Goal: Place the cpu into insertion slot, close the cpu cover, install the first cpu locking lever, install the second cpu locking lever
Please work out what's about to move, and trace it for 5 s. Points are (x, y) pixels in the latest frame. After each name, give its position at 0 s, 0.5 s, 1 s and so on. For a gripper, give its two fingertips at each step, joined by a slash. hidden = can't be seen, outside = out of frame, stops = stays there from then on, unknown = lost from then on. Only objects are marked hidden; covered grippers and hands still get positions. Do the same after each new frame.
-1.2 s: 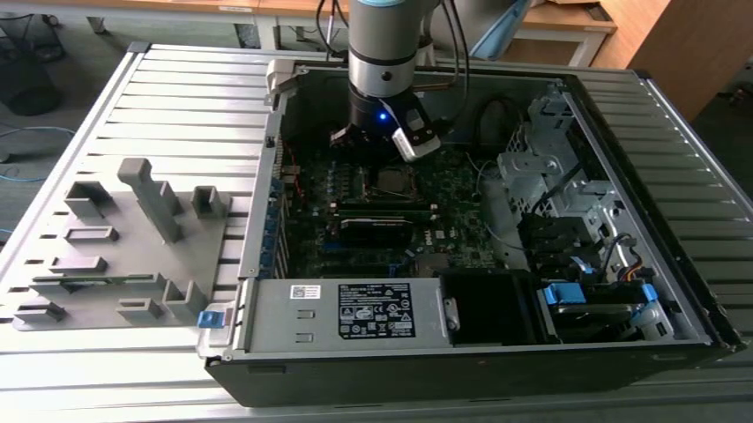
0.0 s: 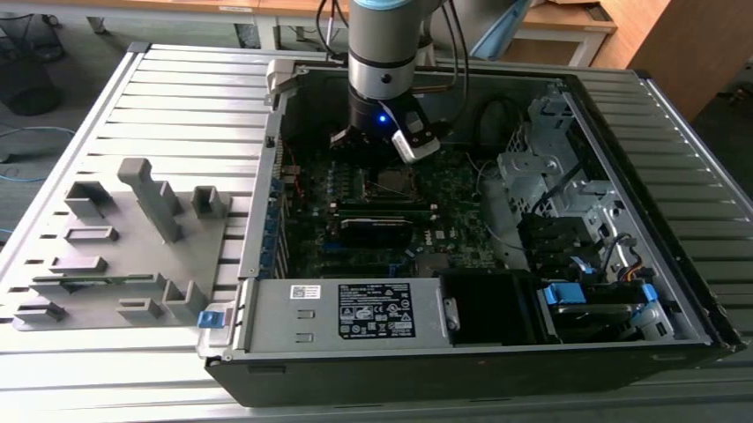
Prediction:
gripper: (374, 185)/(373, 185) (374, 185)/(373, 185) (374, 185)/(373, 185) (374, 185)/(373, 185) (374, 183)/(374, 183) (374, 181)/(374, 181) (375, 176)/(374, 176) (375, 176)/(374, 176) (377, 176)/(376, 176) (384, 176)/(383, 176) (391, 176)/(390, 176)

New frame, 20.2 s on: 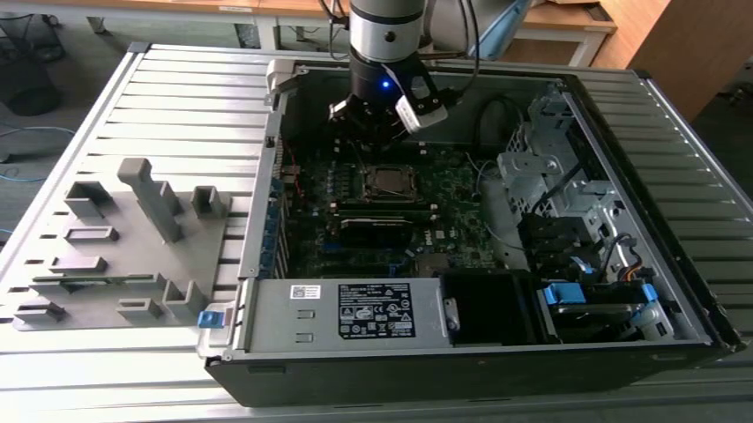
gripper: (376, 164)/(376, 164) (376, 164)/(376, 164) (374, 164)/(374, 164) (369, 164)/(369, 164) (363, 164)/(363, 164) (360, 164)/(359, 164) (360, 162)/(359, 162) (359, 162)/(358, 162) (354, 162)/(353, 162) (351, 157)/(351, 157) (349, 156)/(348, 156)

